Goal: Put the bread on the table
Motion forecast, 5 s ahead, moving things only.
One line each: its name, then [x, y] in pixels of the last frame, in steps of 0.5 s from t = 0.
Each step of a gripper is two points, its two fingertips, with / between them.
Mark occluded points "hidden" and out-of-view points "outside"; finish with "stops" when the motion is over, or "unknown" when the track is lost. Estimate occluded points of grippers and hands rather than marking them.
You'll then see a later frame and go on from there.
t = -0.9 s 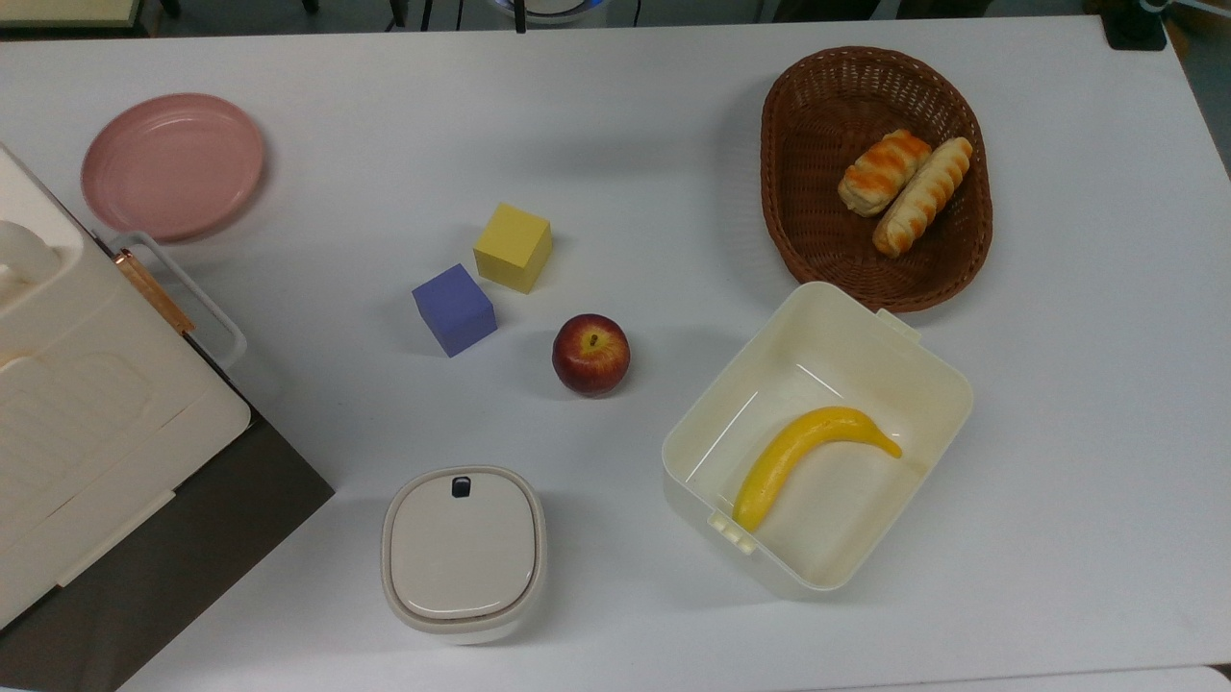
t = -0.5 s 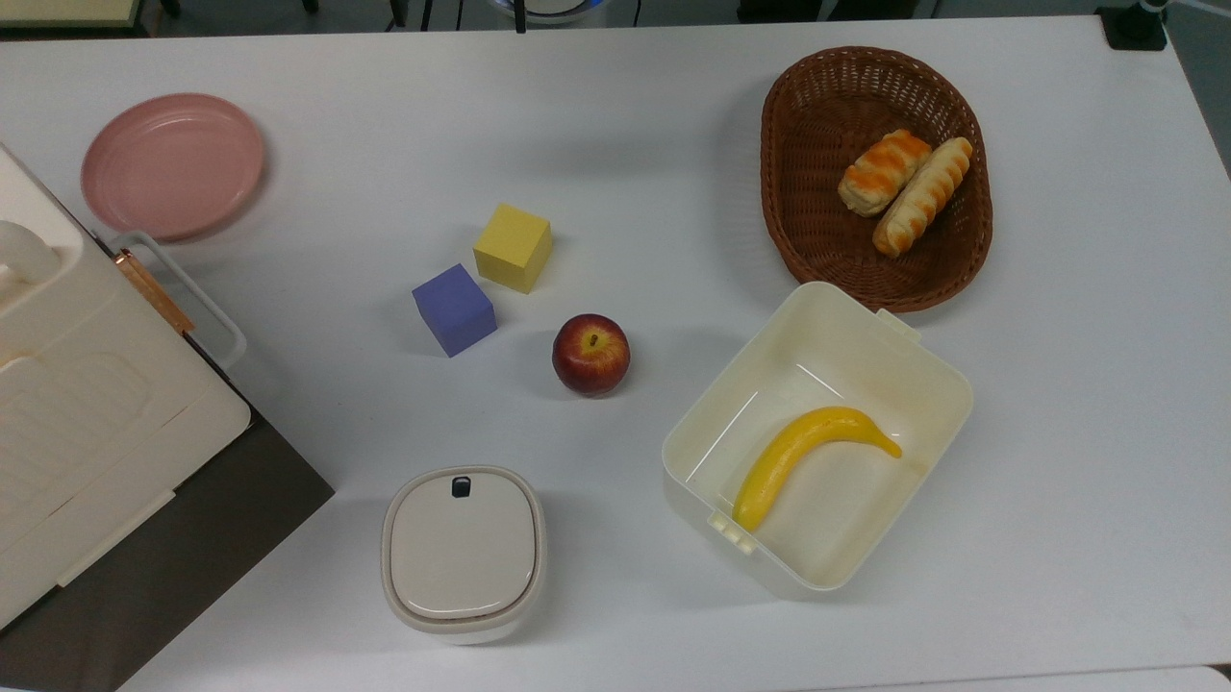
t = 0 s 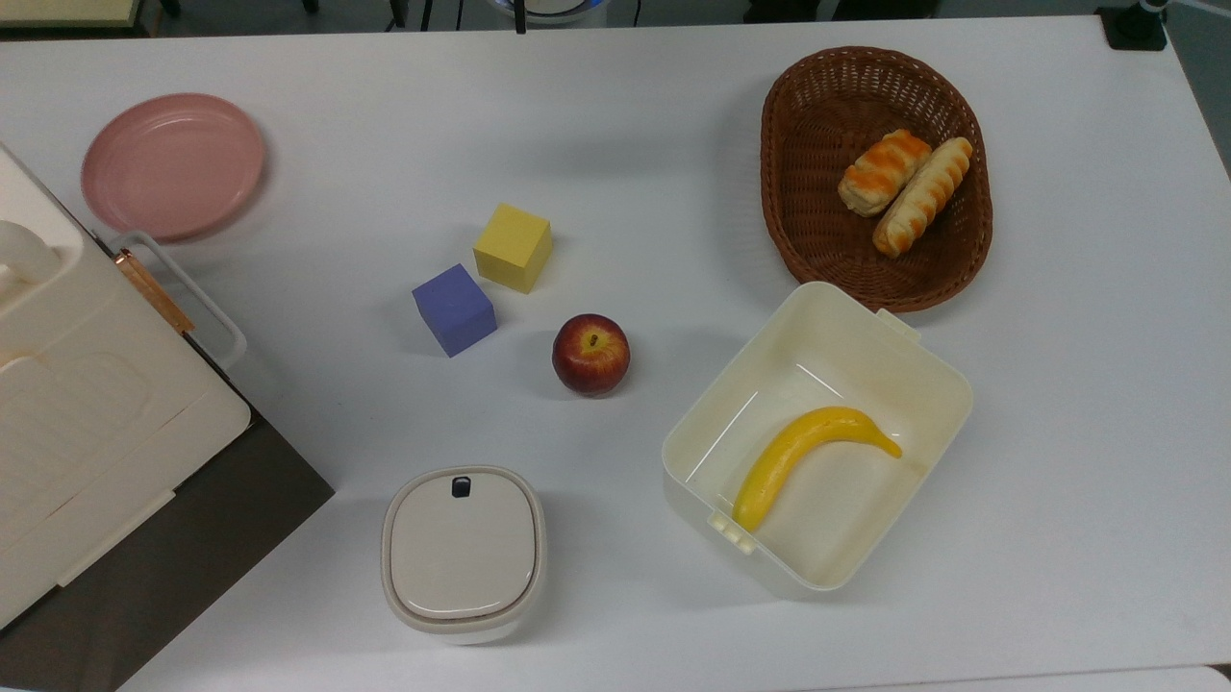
long golden bread roll: [923, 196] [923, 196] [923, 196] [923, 196] [923, 196] [923, 196] [921, 199] [921, 199] [863, 195] [734, 230] [698, 283]
gripper: [405, 17]/[514, 24] [408, 26]/[517, 32] [524, 55]/[630, 49] [715, 101]/[815, 97] [842, 134]/[931, 132] [875, 175]/[958, 171] [877, 202]/[953, 201] [907, 215]/[922, 215] [865, 192]/[880, 192] [639, 213]/[693, 215] [525, 189]/[622, 202]

